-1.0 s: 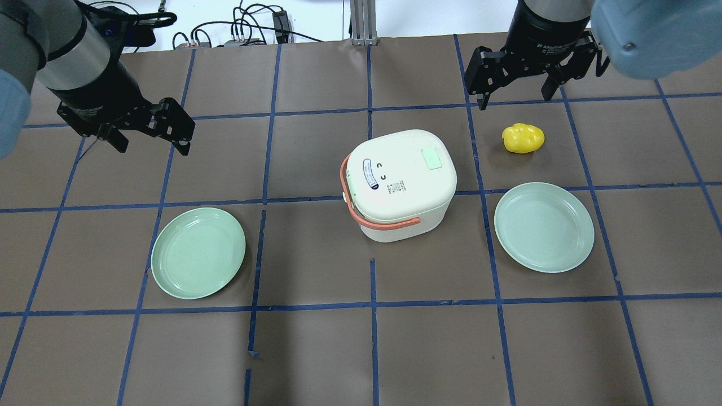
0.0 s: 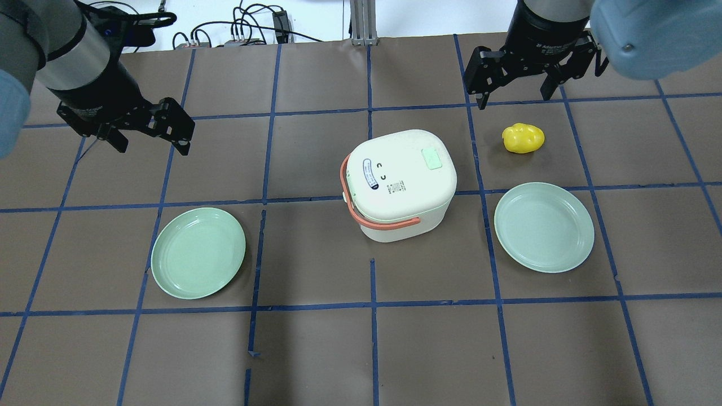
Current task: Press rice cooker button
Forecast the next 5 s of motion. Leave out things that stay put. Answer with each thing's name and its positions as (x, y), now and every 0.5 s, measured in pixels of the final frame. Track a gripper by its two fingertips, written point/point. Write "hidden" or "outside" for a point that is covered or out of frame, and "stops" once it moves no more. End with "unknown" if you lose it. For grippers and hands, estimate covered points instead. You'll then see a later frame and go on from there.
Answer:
right gripper: (483, 108)/(547, 98) (481, 110)/(545, 100) (481, 112)/(544, 101) (466, 129)/(503, 123) (451, 145)/(463, 145) (442, 149)/(447, 149) (439, 150)/(444, 150) (436, 152)/(441, 152) (434, 156)/(438, 156) (434, 161)/(439, 161) (434, 164)/(439, 164)

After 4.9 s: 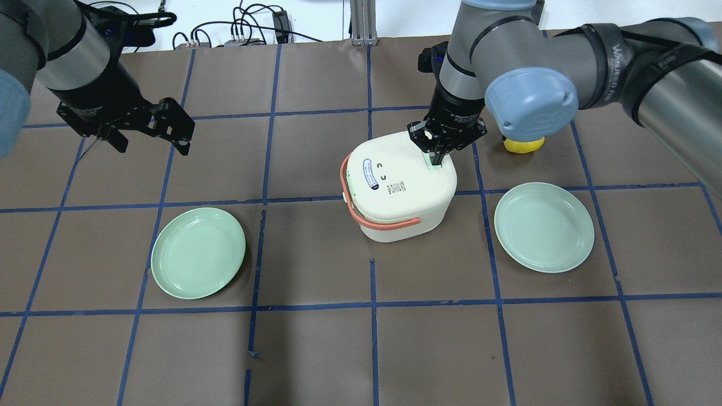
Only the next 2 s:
right gripper: (434, 164)/(439, 164) (434, 164)/(440, 164) (432, 150)/(448, 149) (451, 123)/(487, 118) (471, 97)/(527, 88)

